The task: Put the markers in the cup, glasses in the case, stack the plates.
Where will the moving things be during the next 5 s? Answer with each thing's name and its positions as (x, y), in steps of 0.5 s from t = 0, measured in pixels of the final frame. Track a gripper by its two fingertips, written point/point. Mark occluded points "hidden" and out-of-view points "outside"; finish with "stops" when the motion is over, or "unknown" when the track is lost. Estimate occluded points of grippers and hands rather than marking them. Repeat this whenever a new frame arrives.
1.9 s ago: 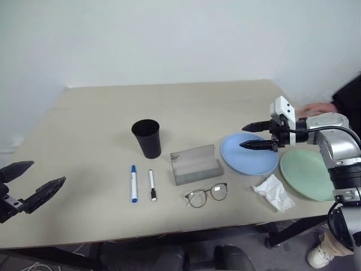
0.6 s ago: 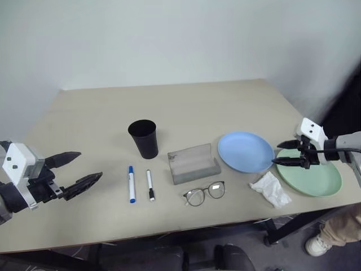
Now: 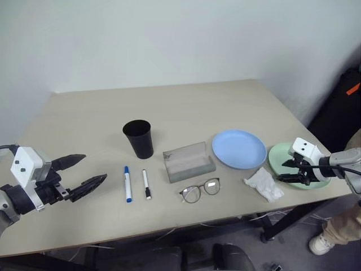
green plate: (300, 166) (296, 165) (283, 143) (251, 125) (228, 138) (224, 143) stops
crumpled white tissue: (265, 185) (262, 183) (255, 179) (254, 181) (254, 182) (254, 182) (254, 182) (254, 182) (254, 181) (253, 176) (252, 175)
dark-framed glasses: (201, 190) (199, 190) (193, 189) (191, 192) stops
grey glasses case: (188, 163) (186, 163) (179, 163) stops
white marker with black cap: (146, 185) (144, 185) (138, 187) (135, 190) stops
white marker with blue cap: (127, 184) (126, 185) (118, 188) (114, 191) stops
right gripper: (281, 165)/(276, 178) (275, 171)/(271, 178) (273, 154)/(271, 157) (249, 141)/(247, 144) (230, 155)/(229, 158) (229, 157)/(230, 165) (231, 155)/(235, 170) (238, 165)/(244, 184) (243, 178)/(246, 195) (246, 172)/(248, 186) (251, 176)/(249, 183)

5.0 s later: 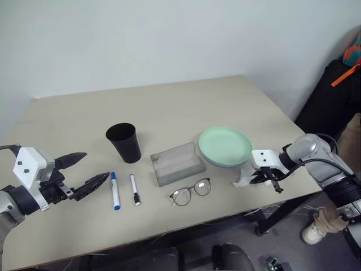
crumpled white tissue: (252, 175) (231, 144) (225, 148) (227, 150) stops
dark-framed glasses: (191, 192) (191, 192) (189, 192) (189, 192) (190, 191) (190, 191) (190, 191) (190, 191) (192, 191) (192, 160) (183, 163)
left gripper: (87, 154)/(110, 173) (96, 154)/(117, 174) (107, 154)/(126, 174) (138, 157)/(152, 179) (170, 162)/(179, 183) (187, 173)/(194, 194) (191, 180)/(196, 195) (192, 185)/(193, 189) (194, 185)/(195, 188) (192, 158)/(193, 160) (185, 161)/(186, 164)
right gripper: (251, 176)/(249, 183) (231, 141)/(225, 149) (224, 136)/(223, 147) (225, 145)/(228, 157) (224, 151)/(231, 166) (219, 148)/(229, 172) (219, 149)/(229, 173) (220, 148)/(228, 172) stops

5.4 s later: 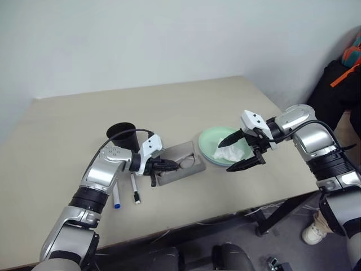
dark-framed glasses: (177, 166) (178, 169) (180, 172) (180, 173) (180, 173) (180, 173) hidden hidden hidden hidden hidden
grey glasses case: (177, 164) (178, 166) (180, 168) (180, 169) (180, 169) (180, 169) (181, 172) (182, 176) stops
left gripper: (179, 164)/(180, 167) (180, 163)/(182, 170) (182, 162)/(185, 173) (179, 155)/(183, 167) (175, 152)/(177, 159) (171, 148)/(171, 151) (173, 153)/(173, 155) (175, 161)/(176, 163) (168, 165)/(173, 169) (144, 161)/(160, 169) (128, 161)/(151, 167)
right gripper: (218, 147)/(226, 171) (217, 147)/(226, 171) (217, 147)/(225, 171) (216, 147)/(223, 171) (215, 147)/(222, 171) (213, 147)/(221, 171) (213, 146)/(220, 170) (212, 146)/(219, 170) (211, 146)/(218, 170) stops

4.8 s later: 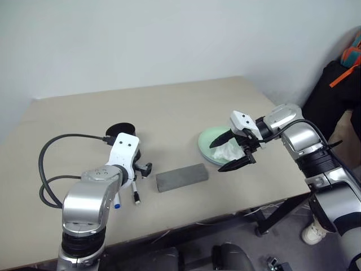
white marker with black cap: (135, 189) (135, 189) (136, 188) (136, 188) (136, 188) hidden hidden (141, 178) (151, 146) (150, 116) (123, 83)
left gripper: (127, 158)/(150, 165) (129, 166)/(152, 171) (113, 168)/(136, 173) (123, 178)/(144, 179) (126, 187)/(145, 187) (130, 191)/(142, 191) (135, 192)/(140, 192) (138, 183)/(142, 184) (147, 151)/(151, 154) (146, 122)/(150, 125) (120, 90)/(126, 91)
right gripper: (209, 147)/(218, 171) (208, 147)/(217, 171) (206, 148)/(215, 171) (205, 148)/(214, 172) (204, 148)/(213, 172) (203, 148)/(213, 172) (203, 148)/(212, 172) (202, 148)/(211, 172) (200, 148)/(210, 172) stops

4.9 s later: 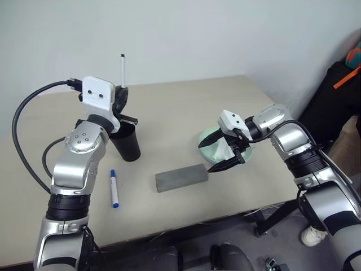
white marker with black cap: (123, 78) (121, 101) (120, 115) (123, 135) (124, 141) (125, 142) (126, 142) (123, 144) (120, 145) (119, 145) hidden
white marker with blue cap: (114, 189) (115, 187) (115, 187) (115, 187) (115, 187) (115, 187) (115, 187) (114, 189) (115, 189) (119, 182) (139, 128)
left gripper: (121, 86)/(126, 88) (119, 106)/(125, 107) (114, 118)/(126, 120) (107, 119)/(133, 125) (95, 110)/(127, 113) (96, 147)/(125, 150) (102, 178)/(127, 180) (108, 177)/(130, 176) (113, 179)/(125, 179) (120, 171)/(126, 172) (139, 117)/(145, 119)

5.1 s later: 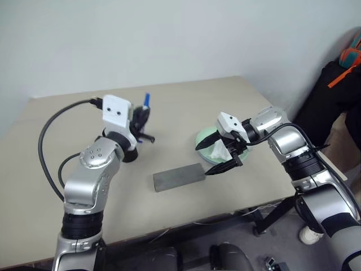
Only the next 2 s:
white marker with blue cap: (143, 117) (112, 94) (112, 110) (117, 125) (123, 141)
left gripper: (142, 107)/(149, 108) (105, 80)/(113, 80) (105, 95)/(113, 96) (97, 105)/(115, 111) (86, 115)/(117, 128)

